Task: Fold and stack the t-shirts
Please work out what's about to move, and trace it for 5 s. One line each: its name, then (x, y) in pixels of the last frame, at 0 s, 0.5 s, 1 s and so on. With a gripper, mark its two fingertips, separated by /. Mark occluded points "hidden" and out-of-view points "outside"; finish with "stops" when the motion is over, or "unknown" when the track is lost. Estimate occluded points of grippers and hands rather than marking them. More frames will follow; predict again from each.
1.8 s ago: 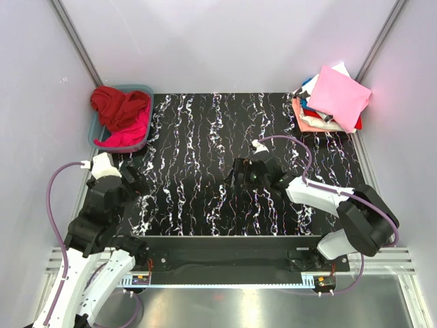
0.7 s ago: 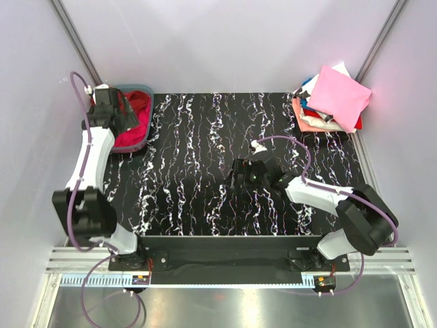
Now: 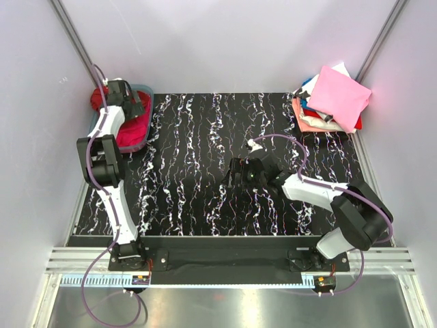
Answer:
dark red t-shirt: (119, 107) (119, 107) (119, 107) (138, 89) (190, 141) (204, 158) (204, 158) (203, 158) (203, 158) (204, 157) (204, 147)
left gripper: (143, 113)/(130, 118) (137, 111)/(125, 116) (131, 117)/(127, 118) (150, 78)/(148, 80) (184, 143)/(169, 143) (176, 180)/(158, 181) (169, 187)/(151, 190) (165, 191)/(146, 195) stops
right gripper: (223, 182)/(234, 187) (222, 182)/(233, 187) (222, 182)/(233, 187) (230, 181)/(241, 189) (265, 176)/(275, 194) (256, 190)/(270, 195) (249, 175)/(262, 180) (245, 165)/(258, 170) (245, 165)/(255, 170) (247, 154)/(252, 157) (263, 109)/(265, 112)

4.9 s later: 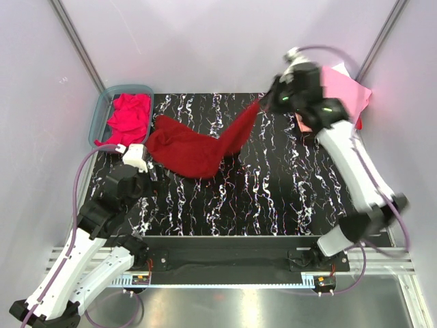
dark red t-shirt: (200, 146) (229, 152) (244, 155) (244, 155) (247, 157) (252, 159) (230, 128) (233, 171) (234, 188) stops
left gripper: (165, 191)/(146, 195) (167, 191)/(149, 193) (182, 183)/(165, 183) (199, 178)/(183, 177) (206, 174)/(194, 173) (207, 166)/(203, 165) (162, 81)/(159, 83) (180, 138)/(166, 139) (202, 198)/(185, 196) (220, 247)/(207, 242) (225, 247)/(220, 245)
right gripper: (259, 102)/(262, 105) (283, 160)/(286, 163) (296, 186)/(299, 190) (303, 163)/(307, 173) (306, 146)/(313, 161) (307, 146)/(314, 160) (351, 127)/(351, 146) (317, 146)/(322, 154) (301, 157)/(309, 162) (299, 162)/(308, 169) (300, 166)/(306, 171)

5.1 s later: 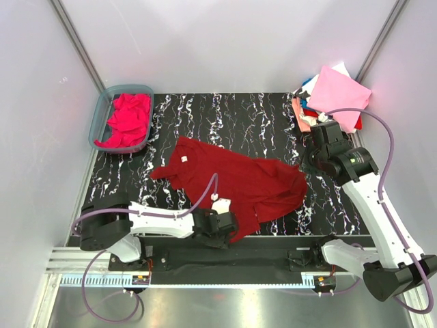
dark red t-shirt: (233, 188) (237, 183) (232, 182) (249, 186) (250, 182) (241, 175) (242, 175) (242, 177) (242, 183) (242, 188) (241, 190)
left gripper: (226, 247)/(222, 245) (173, 190)/(170, 191) (117, 145)/(115, 148) (156, 116)/(153, 119) (180, 116)/(171, 119) (188, 137)/(170, 138) (199, 150)/(181, 150) (211, 159)/(194, 160) (213, 172)/(198, 174) (207, 186)/(192, 189) (191, 198)/(179, 204)
right gripper: (300, 166)/(305, 171) (333, 151)/(336, 156) (377, 150)/(379, 154) (365, 126)/(366, 131) (322, 118)/(330, 123) (283, 125)/(300, 130) (266, 130)/(284, 136) (244, 138)/(263, 141) (247, 145)/(266, 148) (236, 146)/(254, 150) (209, 143)/(224, 145)

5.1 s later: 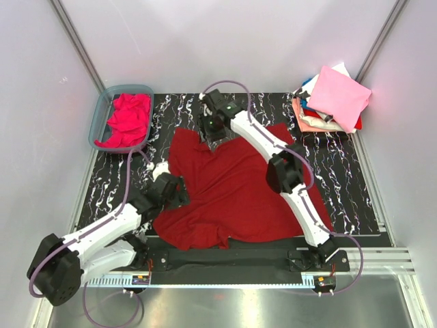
left gripper: (187, 202)/(175, 208) (175, 206)/(166, 214) (177, 202)/(168, 212) (177, 202)/(168, 211) (177, 203)/(169, 210) (176, 204)/(171, 209) (176, 204)/(171, 209) (175, 200)/(167, 208) (180, 182)/(167, 190) (199, 151)/(184, 157) (213, 134)/(198, 137)
right gripper: (201, 141)/(216, 144) (196, 150)/(213, 150) (194, 148)/(212, 150) (193, 150)/(210, 150) (196, 149)/(205, 147) (201, 146)/(206, 145) (212, 142)/(217, 140) (228, 133)/(235, 132) (238, 121)/(249, 123) (257, 113)/(272, 118) (272, 120)/(287, 126)

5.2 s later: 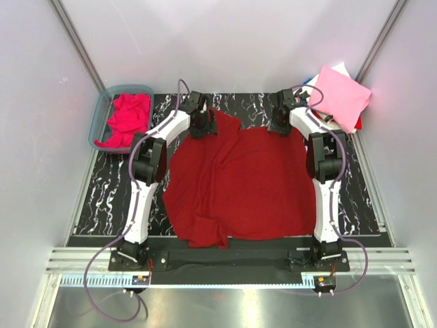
dark red t-shirt: (243, 182) (237, 173) stops
left gripper: (214, 133)/(200, 136) (191, 121)/(177, 124) (190, 147)/(174, 148) (198, 187)/(179, 187) (200, 248)/(185, 247) (203, 244)/(194, 244) (199, 236)/(195, 237) (187, 228)/(183, 231) stops
right gripper: (270, 130)/(285, 134) (272, 121)/(287, 126) (268, 128)/(284, 134) (262, 144)/(280, 150) (258, 187)/(276, 192) (258, 190)/(276, 195) (267, 192)/(284, 198) (292, 195)/(306, 209) (310, 198)/(320, 221) (311, 198)/(320, 223) (308, 200)/(318, 225)

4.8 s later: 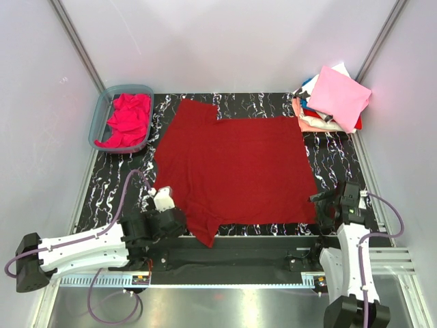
dark red t-shirt: (235, 171) (235, 171) (234, 171) (233, 169) (232, 160) (232, 151) stops
left gripper: (185, 225)/(182, 230) (186, 224)/(183, 228) (186, 223)/(182, 227) (182, 219)/(179, 223) (177, 201)/(174, 204) (177, 175)/(173, 176) (176, 160)/(170, 162) (172, 151)/(156, 156) (170, 177)/(154, 184) (172, 187)/(157, 195) (165, 191)/(160, 193)
right gripper: (310, 199)/(320, 224) (305, 204)/(314, 226) (310, 201)/(316, 215) (313, 197)/(316, 204) (315, 181)/(318, 186) (310, 159)/(312, 163) (307, 153)/(312, 158) (304, 140)/(314, 157) (306, 159)/(319, 174) (303, 170)/(316, 183) (309, 174)/(312, 178)

